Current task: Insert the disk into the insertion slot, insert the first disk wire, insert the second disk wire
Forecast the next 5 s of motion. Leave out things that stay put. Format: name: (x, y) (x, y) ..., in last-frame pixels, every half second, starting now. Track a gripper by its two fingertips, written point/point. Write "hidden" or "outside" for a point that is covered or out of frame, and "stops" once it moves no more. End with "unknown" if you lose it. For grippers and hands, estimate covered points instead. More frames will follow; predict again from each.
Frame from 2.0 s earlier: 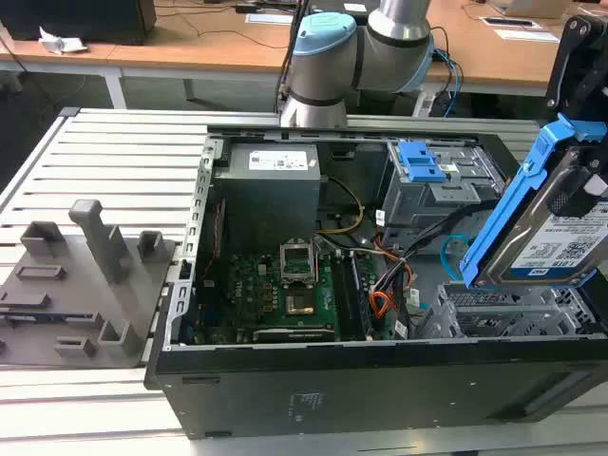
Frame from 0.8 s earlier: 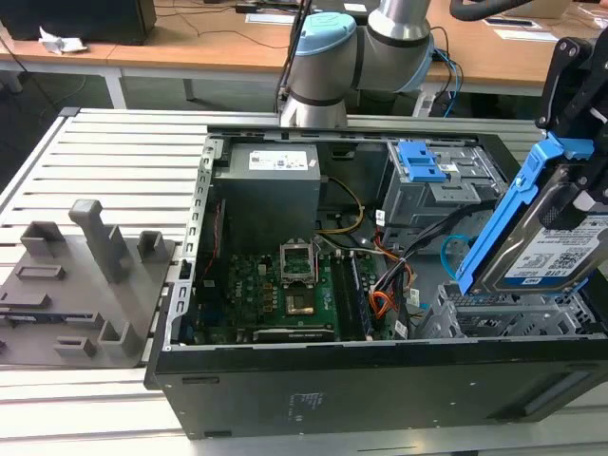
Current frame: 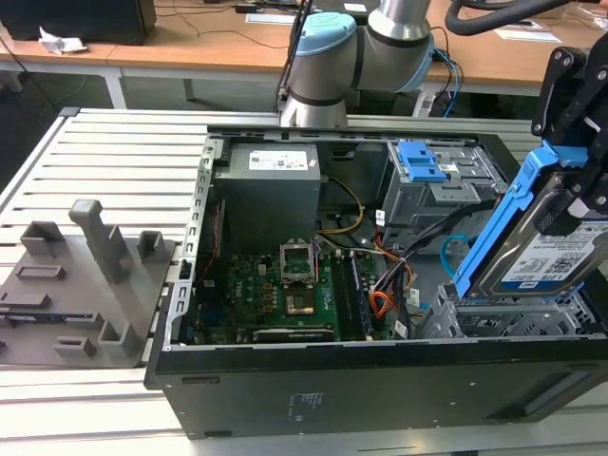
hard disk in blue caddy: (549, 228) (547, 231) (545, 235) (542, 239) (541, 241) (540, 243) (538, 245) (536, 247) (537, 245) stops
gripper: (529, 203)/(546, 228) (527, 206)/(543, 231) (525, 209)/(541, 234) (522, 213)/(538, 238) (520, 216)/(536, 241) (519, 217)/(534, 243) (518, 219)/(533, 244) (516, 222)/(531, 247) (515, 221)/(530, 245) (519, 212)/(534, 236) (517, 216)/(531, 240)

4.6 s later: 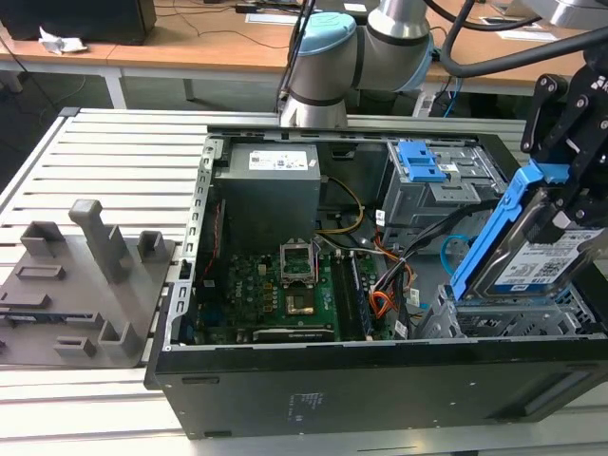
hard disk in blue caddy: (540, 237) (536, 242) (532, 248) (527, 253) (524, 257) (522, 260) (521, 261) (497, 297) (481, 321) stops
gripper: (519, 213)/(534, 237) (516, 217)/(531, 241) (510, 227)/(523, 250) (506, 233)/(519, 256) (503, 237)/(516, 260) (501, 240)/(513, 263) (499, 242)/(512, 266) (499, 241)/(512, 267) (498, 239)/(514, 269) (503, 251)/(506, 257) (505, 254)/(505, 254)

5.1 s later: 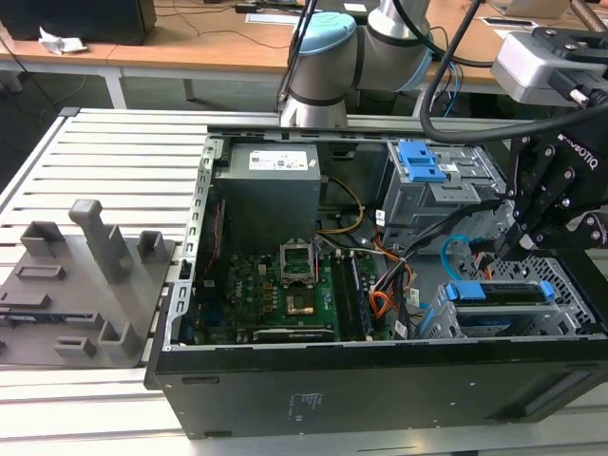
gripper: (505, 254)/(505, 254) (515, 252)/(515, 253) (513, 256)/(513, 257) (510, 259)/(511, 260) (506, 265)/(506, 266) (503, 271)/(503, 271) (506, 274)/(506, 274) (506, 274)/(506, 275) (506, 274)/(506, 275) (505, 273)/(507, 276) (501, 264)/(512, 286)

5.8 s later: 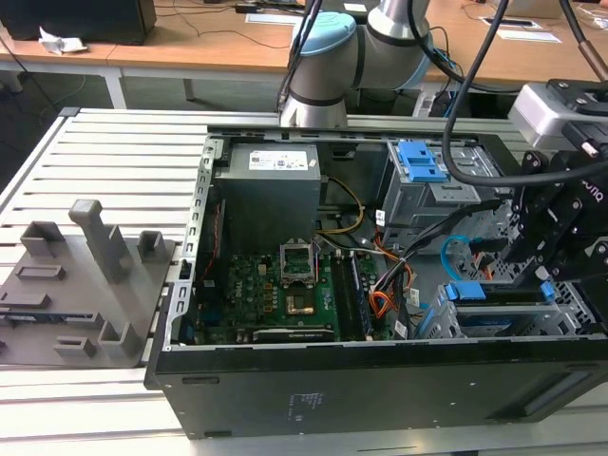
gripper: (510, 261)/(521, 283) (512, 257)/(525, 279) (516, 252)/(528, 274) (521, 245)/(533, 267) (522, 243)/(535, 265) (520, 240)/(533, 261) (515, 231)/(527, 252) (510, 223)/(522, 243) (506, 216)/(518, 236) (503, 217)/(514, 236) (501, 220)/(512, 239)

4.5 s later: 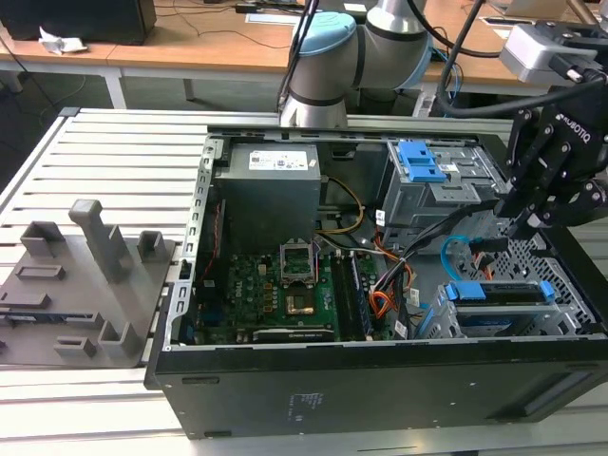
gripper: (503, 217)/(514, 236) (501, 220)/(512, 239) (500, 222)/(511, 241) (499, 224)/(509, 243) (498, 225)/(508, 244) (497, 227)/(507, 246) (495, 229)/(506, 248) (493, 232)/(503, 251) (487, 226)/(497, 245) (484, 232)/(493, 250) (484, 233)/(493, 251)

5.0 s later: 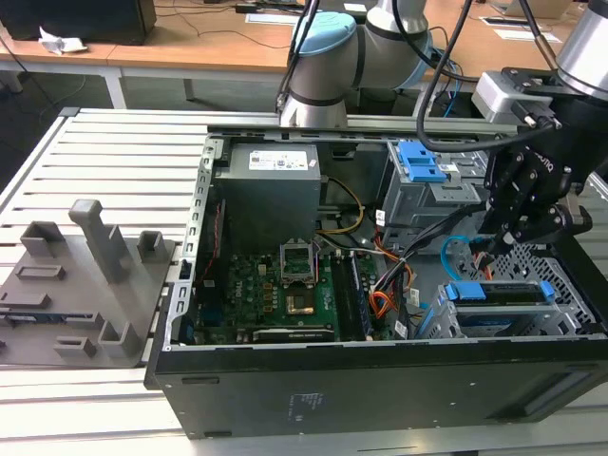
black power connector with orange wires: (485, 260) (484, 259) (484, 259) (484, 259) (486, 260) (488, 262) (491, 263) (494, 266) (496, 269) (498, 271) (501, 275)
gripper: (484, 233)/(493, 251) (486, 238)/(490, 245) (487, 240)/(489, 244) (489, 240)/(491, 244) (492, 242)/(495, 247) (496, 250)/(499, 255) (500, 256)/(502, 261) (502, 260)/(504, 265) (505, 265)/(507, 270) (508, 271)/(511, 277) (510, 276)/(513, 281)

